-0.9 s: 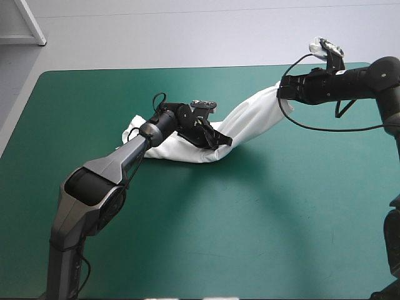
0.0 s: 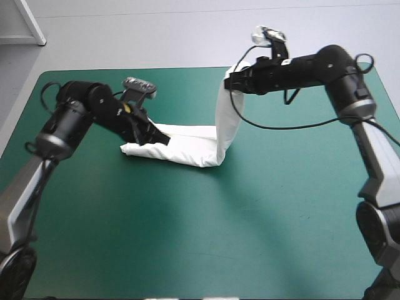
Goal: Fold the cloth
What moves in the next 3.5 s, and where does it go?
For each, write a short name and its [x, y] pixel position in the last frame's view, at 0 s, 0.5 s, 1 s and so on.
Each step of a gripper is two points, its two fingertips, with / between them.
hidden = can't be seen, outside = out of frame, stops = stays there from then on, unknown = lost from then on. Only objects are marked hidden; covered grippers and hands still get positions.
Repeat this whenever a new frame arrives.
white cloth: [199, 133] [182, 140] [175, 142] [174, 142] [174, 142] [199, 139] [263, 135] [302, 144]
left gripper: [154, 143]/[159, 141] [119, 207]/[124, 203] [105, 230]/[111, 225] [107, 226]/[112, 221] stops
right gripper: [227, 86]/[227, 82] [166, 115]/[166, 111] [161, 117]/[165, 109] [196, 123]/[205, 110] [210, 150]/[216, 138] [234, 147]/[236, 142] [299, 133]/[301, 130] [343, 154]/[346, 151]

